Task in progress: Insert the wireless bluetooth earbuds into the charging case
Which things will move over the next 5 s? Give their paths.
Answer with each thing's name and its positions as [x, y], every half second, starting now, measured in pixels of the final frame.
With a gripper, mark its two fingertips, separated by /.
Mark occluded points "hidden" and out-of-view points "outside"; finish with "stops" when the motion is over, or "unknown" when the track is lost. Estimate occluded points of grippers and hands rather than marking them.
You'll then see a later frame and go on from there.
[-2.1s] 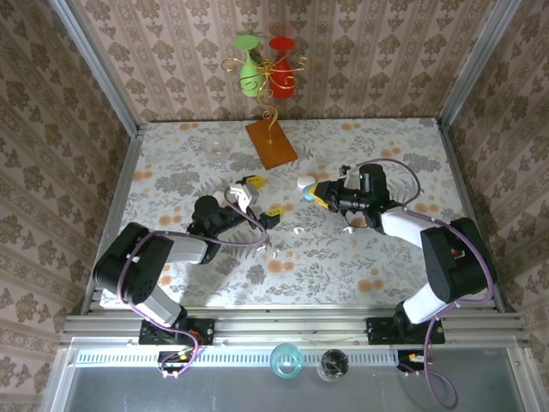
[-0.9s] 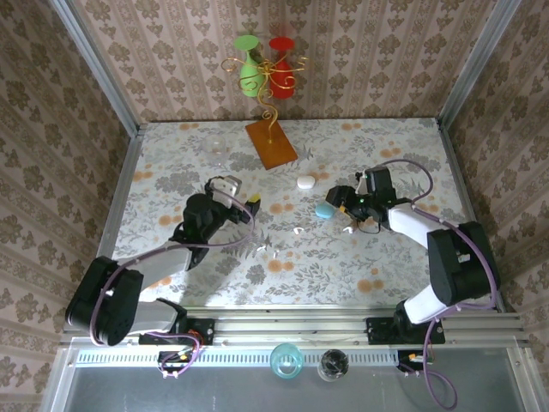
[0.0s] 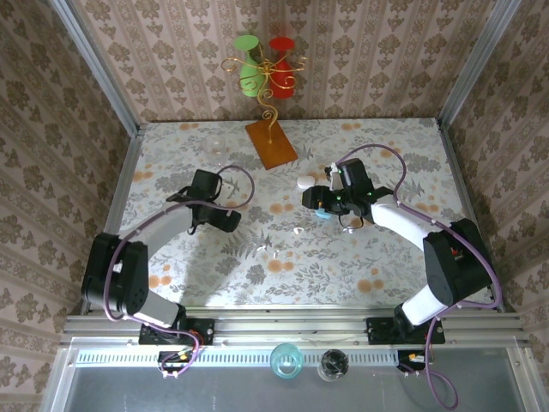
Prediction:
round beige charging case: hidden hidden hidden hidden hidden [297, 210] [305, 213] [307, 211] [311, 206] [313, 189] [307, 195]
robot's left gripper: [207, 206]/[232, 219] [210, 215]/[228, 230] [215, 217]/[229, 229] [221, 215]/[230, 224] [265, 204]/[270, 216] [295, 203]/[297, 218] [301, 205]/[303, 220] [302, 205]/[304, 220] [294, 186]/[306, 220] [299, 194]/[305, 217] [307, 198]/[307, 211]
robot's right gripper: [304, 200]/[319, 203] [304, 201]/[320, 205] [304, 201]/[320, 205] [306, 200]/[321, 204] [316, 187]/[331, 190] [308, 203]/[321, 202] [304, 210]/[313, 209] [304, 212]/[308, 212] [317, 207]/[320, 206] [319, 191]/[320, 188] [315, 198]/[315, 195]

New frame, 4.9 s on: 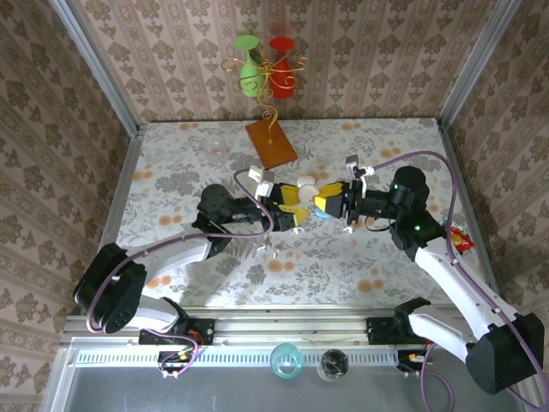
round beige charging case: [308, 194] [305, 198] [303, 198] [293, 208] [266, 193] [226, 183] [219, 182] stops
robot's left gripper: [307, 197]/[307, 212] [309, 202]/[309, 207] [309, 205]/[310, 209] [294, 211]/[295, 215] [266, 196]/[268, 199] [227, 184]/[230, 187] [216, 182]/[219, 184] [217, 185]/[220, 187] stops
robot's right gripper: [315, 197]/[316, 194] [313, 202]/[314, 199] [312, 193]/[319, 183] [316, 185]/[327, 177] [312, 201]/[327, 203] [277, 241]/[293, 240] [267, 250]/[282, 243] [277, 253]/[290, 246] [270, 245]/[280, 239] [274, 248]/[281, 243] [273, 251]/[280, 245]

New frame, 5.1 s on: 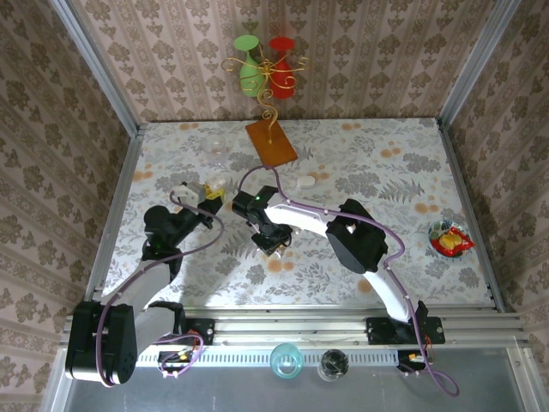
round beige charging case: [219, 183] [219, 185] [222, 188] [249, 203] [267, 205] [271, 205] stops
robot's left gripper: [218, 187]/[221, 189] [220, 188]/[223, 190] [223, 190]/[226, 192] [250, 204]/[253, 207] [269, 208]/[271, 212] [272, 206]/[274, 209] stops
robot's right gripper: [273, 250]/[281, 245] [276, 252]/[282, 247] [282, 246]/[285, 243] [290, 210]/[295, 209] [286, 193]/[290, 192] [278, 201]/[282, 200] [277, 200]/[281, 198] [277, 199]/[281, 198] [277, 192]/[281, 190] stops

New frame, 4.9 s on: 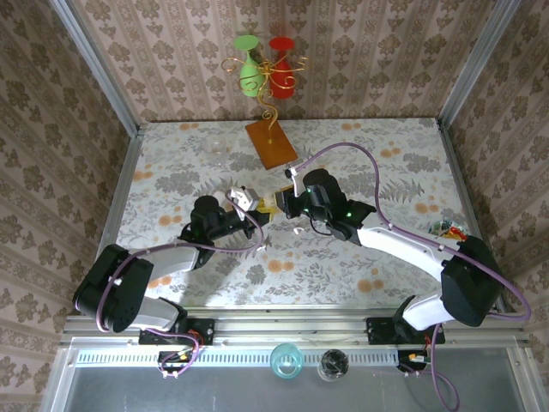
round beige charging case: [270, 201] [269, 200] [269, 200] [267, 199] [239, 189] [220, 180] [213, 182] [213, 183] [207, 183] [203, 183] [202, 184]
robot's left gripper: [272, 204]/[274, 207] [272, 204]/[274, 207] [270, 204]/[272, 207] [270, 200]/[272, 203] [241, 190]/[244, 192] [221, 182]/[224, 184] [215, 185]/[218, 187] [215, 186]/[218, 188] [212, 188]/[215, 189] [206, 188]/[210, 189] [206, 188]/[209, 189]
robot's right gripper: [277, 193]/[281, 191] [273, 196]/[277, 194] [271, 197]/[276, 195] [266, 198]/[280, 192] [272, 207]/[286, 203] [258, 237]/[274, 232] [255, 241]/[271, 232] [266, 246]/[280, 236] [262, 247]/[275, 236] [263, 250]/[271, 237] [267, 253]/[271, 242]

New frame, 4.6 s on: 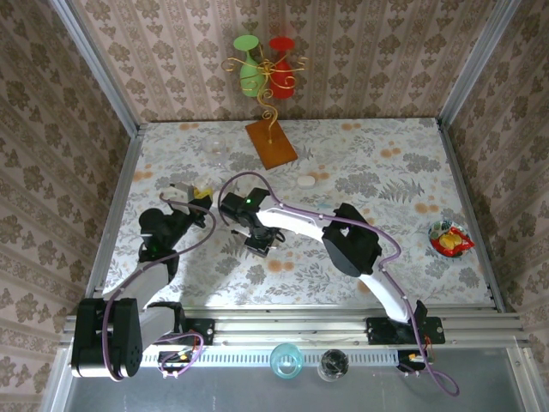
round beige charging case: [202, 184] [202, 184] [202, 184] [227, 188] [257, 193] [270, 195] [276, 196] [276, 197] [275, 196] [279, 199] [280, 203]
robot's left gripper: [206, 188]/[209, 189] [205, 188]/[209, 189] [206, 188]/[210, 190] [216, 191]/[219, 192] [259, 197]/[261, 200] [276, 197]/[278, 200] [279, 196]/[282, 199] [279, 196]/[281, 199] [278, 196]/[281, 199] [280, 201]/[282, 205] [281, 204]/[283, 207]
robot's right gripper: [264, 250]/[271, 237] [267, 253]/[271, 243] [268, 251]/[270, 246] [279, 221]/[284, 218] [282, 193]/[287, 191] [276, 188]/[281, 187] [275, 189]/[279, 187] [274, 190]/[279, 188] [271, 192]/[281, 188] [273, 182]/[287, 178] [274, 189]/[290, 184]

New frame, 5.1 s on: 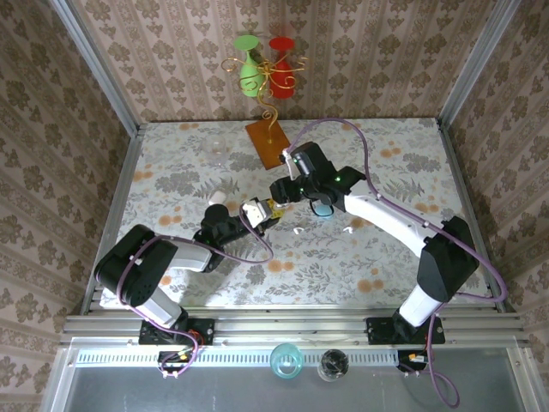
round beige charging case: [280, 203] [281, 210] [282, 216] [283, 220] [286, 215] [290, 206] [294, 197] [281, 205] stops
robot's left gripper: [281, 204]/[283, 208] [280, 205]/[282, 209] [283, 216]/[284, 220] [284, 221]/[284, 225] [286, 224]/[287, 228] [266, 195]/[277, 223] [213, 187]/[240, 201] [204, 195]/[232, 204] [201, 196]/[229, 204] [200, 196]/[225, 207] [209, 200]/[225, 208]
robot's right gripper: [276, 190]/[291, 185] [287, 197]/[303, 189] [292, 223]/[294, 210] [289, 226]/[290, 214] [286, 224]/[286, 219] [292, 210]/[294, 206] [295, 195]/[299, 193] [280, 201]/[284, 201] [279, 198]/[291, 197] [290, 190]/[305, 187] [293, 198]/[308, 194]

